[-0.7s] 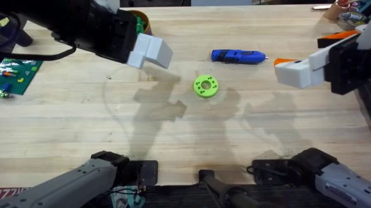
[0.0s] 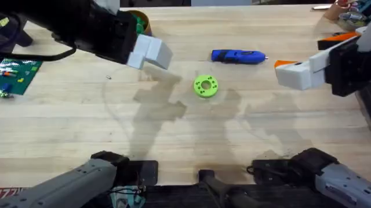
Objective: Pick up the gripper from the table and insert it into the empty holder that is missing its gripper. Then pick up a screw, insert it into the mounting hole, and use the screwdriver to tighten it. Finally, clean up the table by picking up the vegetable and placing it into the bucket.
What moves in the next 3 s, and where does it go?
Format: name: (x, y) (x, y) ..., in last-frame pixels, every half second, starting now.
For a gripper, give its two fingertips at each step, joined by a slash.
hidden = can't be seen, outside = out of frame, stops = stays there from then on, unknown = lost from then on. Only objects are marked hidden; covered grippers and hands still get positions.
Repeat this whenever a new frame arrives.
left gripper: (162, 56)/(124, 40) (162, 56)/(124, 40) (161, 57)/(122, 43) (159, 59)/(120, 46) (157, 60)/(117, 50) (151, 61)/(112, 55) (146, 62)/(110, 57)
right gripper: (275, 62)/(318, 43) (275, 62)/(318, 43) (275, 62)/(317, 44) (275, 62)/(316, 46) (275, 62)/(315, 49) (275, 63)/(312, 55) (274, 64)/(310, 58)

